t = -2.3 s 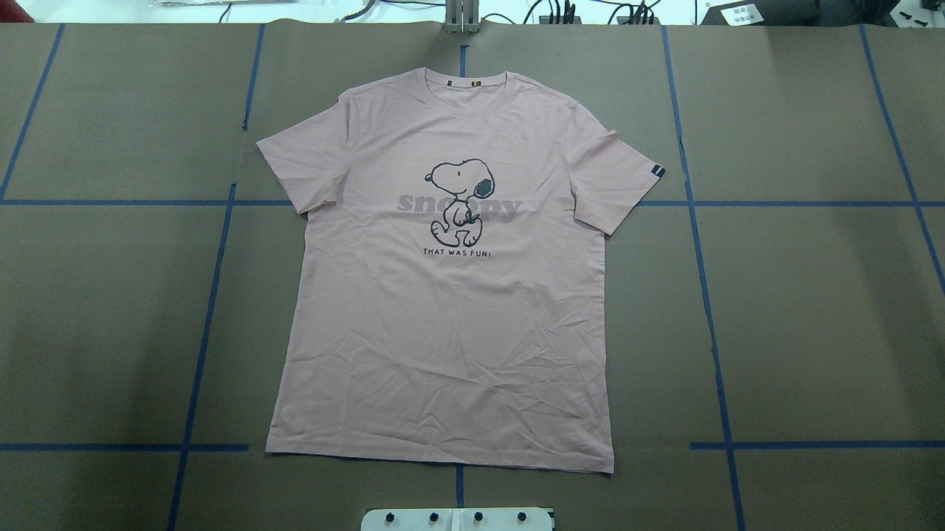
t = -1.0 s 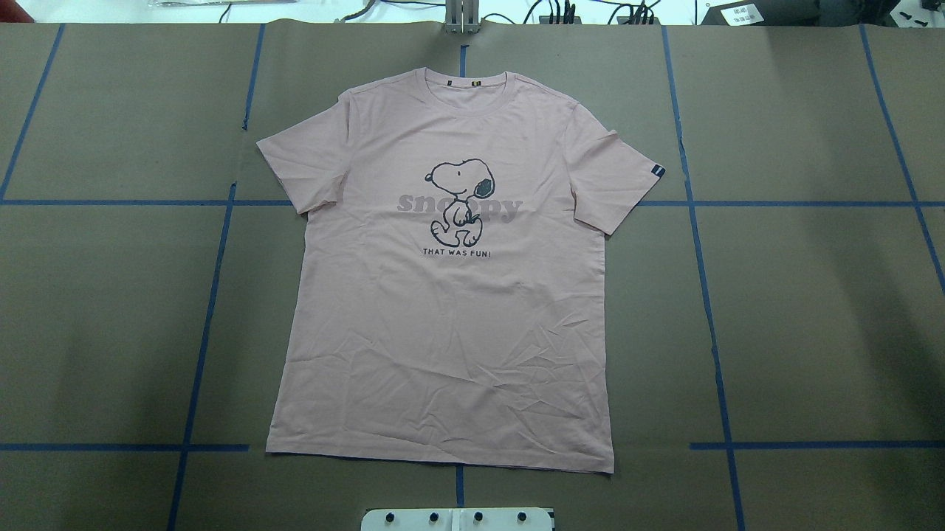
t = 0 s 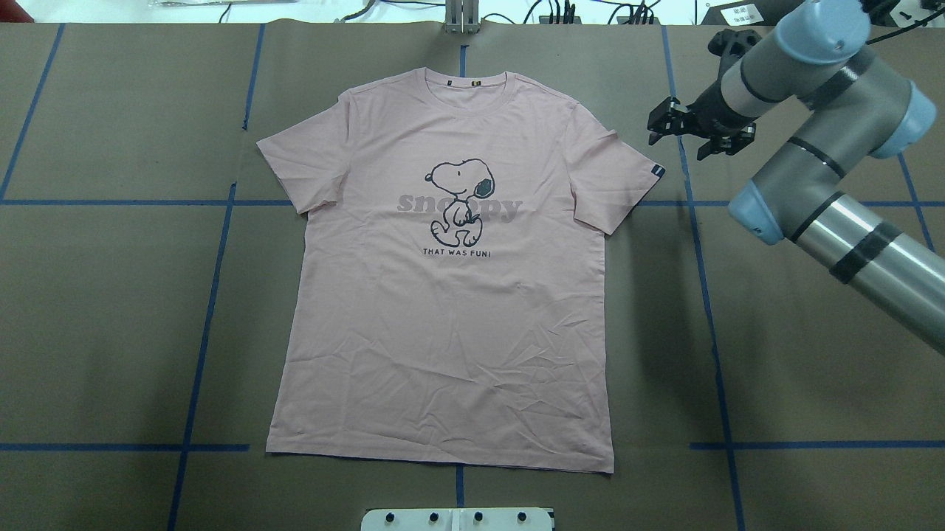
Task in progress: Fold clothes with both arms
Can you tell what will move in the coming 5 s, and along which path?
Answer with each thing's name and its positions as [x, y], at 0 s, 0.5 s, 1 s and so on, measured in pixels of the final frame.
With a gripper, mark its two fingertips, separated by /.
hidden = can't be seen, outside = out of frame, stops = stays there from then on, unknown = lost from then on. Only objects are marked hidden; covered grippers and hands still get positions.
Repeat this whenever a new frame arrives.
robot's left gripper: outside outside outside outside outside outside outside outside [91, 112]/[139, 113] [221, 126]/[267, 125] [250, 142]/[283, 143]
robot's right gripper: [652, 143]/[698, 157] [629, 153]/[669, 166] [634, 163]/[669, 174] [645, 169]/[657, 173] [644, 167]/[645, 167] [581, 153]/[582, 153] [541, 141]/[541, 141] [515, 123]/[539, 133] [524, 110]/[572, 132] [558, 125]/[606, 148] [565, 126]/[614, 150]

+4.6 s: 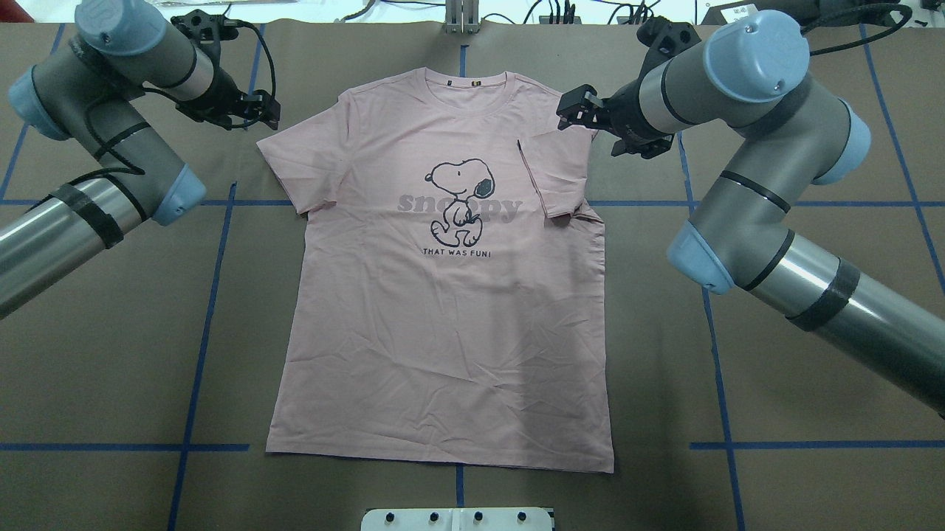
robot's left gripper: [233, 129]/[277, 129] [252, 146]/[284, 147] [272, 146]/[275, 146] [326, 136]/[326, 136] [367, 142]/[368, 142] [370, 133]/[383, 131] [339, 166]/[372, 160] [323, 181]/[356, 175] [316, 189]/[351, 182] [316, 190]/[351, 184] [325, 197]/[360, 190]
robot's right gripper: [562, 125]/[610, 149] [566, 126]/[614, 150] [565, 127]/[614, 151] [564, 130]/[613, 153] [566, 136]/[614, 159] [563, 138]/[611, 162] [540, 235]/[587, 266] [529, 386]/[576, 421] [578, 436]/[622, 467] [585, 450]/[618, 475] [599, 461]/[600, 462]

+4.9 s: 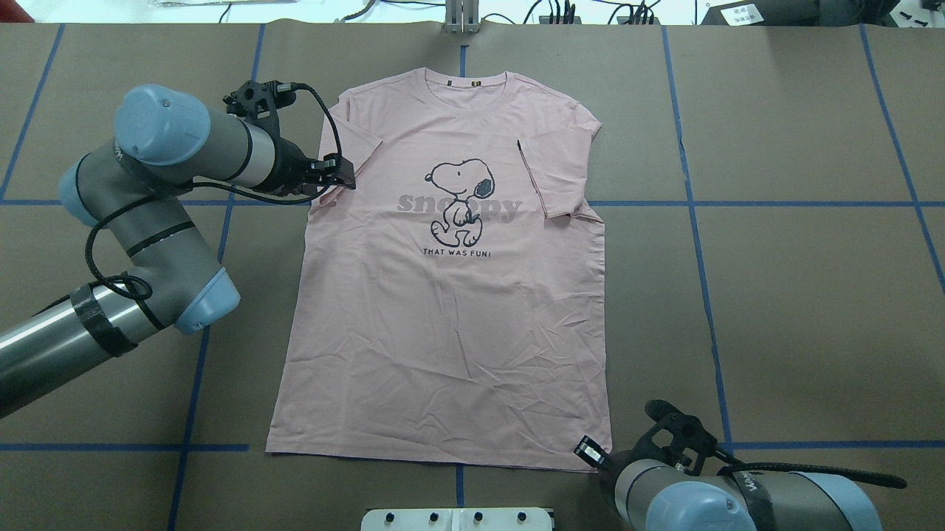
pink Snoopy T-shirt: [453, 277] [453, 277] [453, 277] [453, 277] [453, 277] [453, 277] [455, 280] [467, 304] [467, 287] [465, 259] [464, 230]
robot's left gripper: [320, 193]/[355, 186] [337, 279]/[373, 269] [293, 397]/[336, 383] [262, 449]/[304, 434] [257, 454]/[295, 440] [271, 449]/[278, 447] [280, 451]/[281, 451] [292, 496]/[293, 496] [293, 436]/[294, 436] [293, 271]/[294, 271] [287, 170]/[287, 169]
robot's right gripper: [597, 460]/[602, 463] [599, 462]/[600, 463] [601, 464]/[602, 465] [601, 465]/[601, 466] [600, 465]/[601, 466] [600, 466]/[601, 467] [602, 467]/[603, 468] [641, 486]/[642, 486] [628, 419]/[629, 419] [598, 253]/[599, 253] [618, 150]/[619, 150]

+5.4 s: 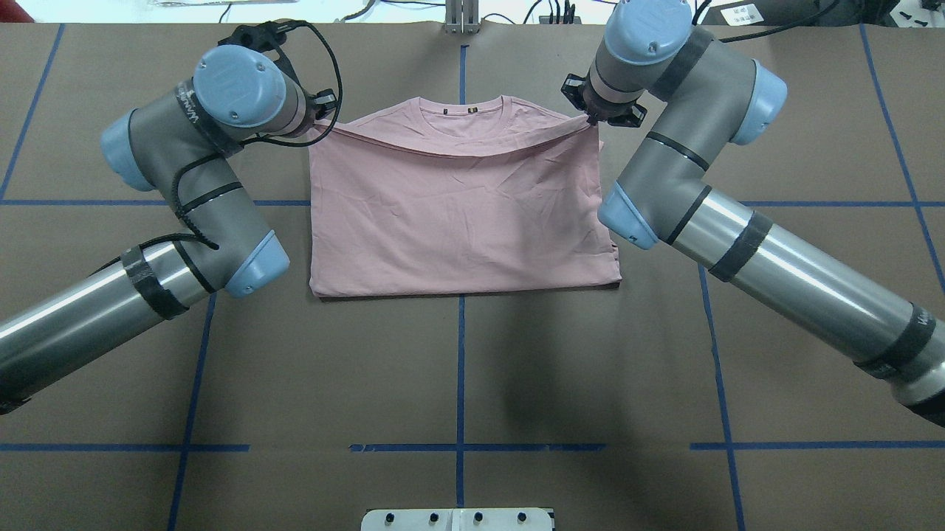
pink Snoopy T-shirt: [462, 204] [461, 200] [459, 196] [459, 196] [459, 196] [459, 196] [459, 196] [459, 196] [483, 228] [535, 345] [549, 379]
robot's left gripper: [308, 123]/[309, 123] [313, 122]/[313, 122] [317, 121]/[322, 118] [313, 116]/[324, 111] [301, 115]/[312, 109] [301, 117]/[312, 111] [300, 118]/[311, 112] [299, 119]/[310, 112] [301, 117]/[312, 111] [312, 117]/[323, 109] [343, 164]/[356, 152]
robot's right gripper: [592, 120]/[592, 121] [585, 119]/[585, 120] [584, 116]/[586, 117] [572, 120]/[608, 140] [586, 217]/[626, 244] [586, 265]/[610, 282] [593, 269]/[616, 285] [603, 277]/[603, 277] [615, 331]/[616, 331] outside outside

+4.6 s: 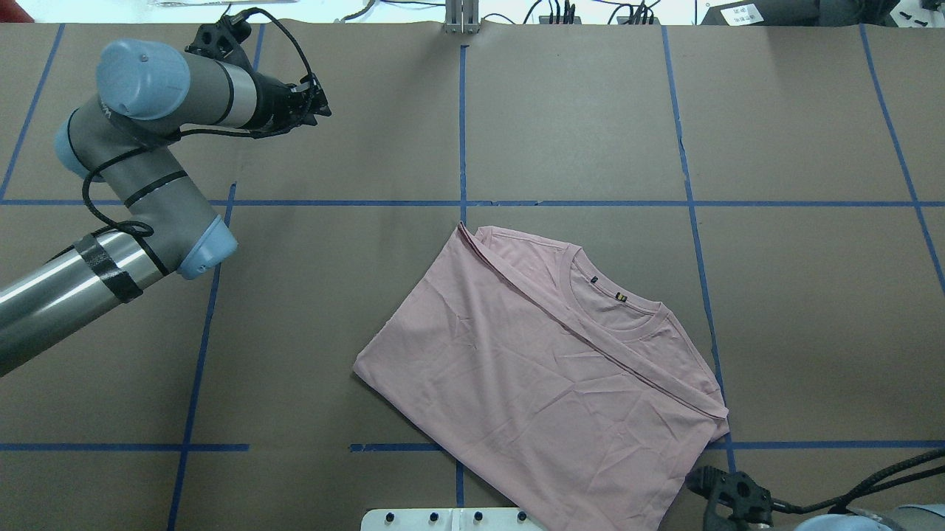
pink Snoopy T-shirt: [549, 379] [549, 379] [549, 379] [549, 379] [549, 379] [549, 379] [536, 366] [489, 320] [442, 274] [431, 263] [431, 263]
robot's left gripper: [317, 121]/[329, 113] [351, 200]/[366, 186] [363, 343]/[385, 326] [350, 390]/[375, 372] [348, 379]/[372, 363] [351, 371]/[371, 357] [359, 353]/[360, 353] [329, 240]/[330, 240] [345, 129]/[345, 129] [345, 113]/[355, 108] [341, 118]/[351, 113]
robot's right gripper: outside [623, 516]/outside [604, 321]/[654, 353] [604, 282]/[653, 311] [602, 279]/[651, 308] [602, 278]/[651, 307] [602, 281]/[651, 310] [602, 281]/[651, 310] [592, 284]/[641, 313] [522, 336]/[570, 364] [484, 372]/[522, 399]

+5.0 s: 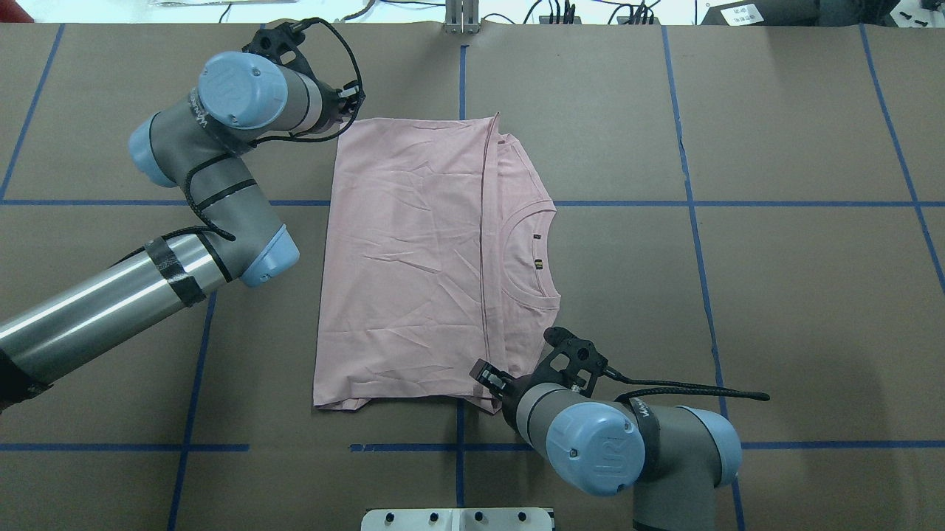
robot's left gripper: [341, 118]/[351, 113] [341, 119]/[351, 113] [341, 119]/[351, 113] [343, 120]/[353, 114] [344, 121]/[353, 115] [343, 122]/[354, 115] [341, 123]/[353, 116] [347, 137]/[358, 130] [355, 268]/[369, 257] [327, 360]/[355, 339] [316, 379]/[345, 358]
robot's right gripper: [483, 373]/[521, 399] [488, 378]/[510, 393] [500, 380]/[501, 381] [503, 374]/[507, 377] [495, 363]/[523, 382] [495, 366]/[527, 387] [502, 371]/[518, 381] [506, 372]/[507, 372] stops

